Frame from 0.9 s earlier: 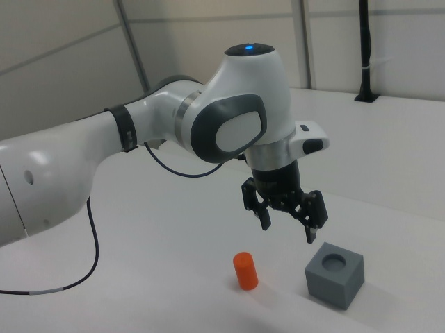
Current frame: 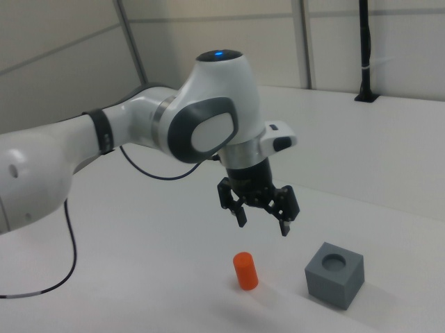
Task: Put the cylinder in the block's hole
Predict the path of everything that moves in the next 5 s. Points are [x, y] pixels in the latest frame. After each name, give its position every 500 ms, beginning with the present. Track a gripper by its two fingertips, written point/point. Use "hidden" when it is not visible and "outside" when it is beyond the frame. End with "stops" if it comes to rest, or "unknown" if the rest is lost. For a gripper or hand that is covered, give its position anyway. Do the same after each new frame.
orange cylinder: [245, 271] [245, 271] [245, 271] [259, 262] [282, 248] [304, 233] [322, 243] [333, 253] stops
black robot gripper: [242, 226]/[284, 235] [232, 242]/[272, 248] [221, 257]/[259, 261] [233, 255]/[267, 259] [261, 239]/[291, 245] [289, 223]/[314, 232] [308, 233]/[333, 242] [310, 238]/[339, 248] [286, 224]/[327, 238] [279, 221]/[322, 235] [276, 221]/[319, 234]

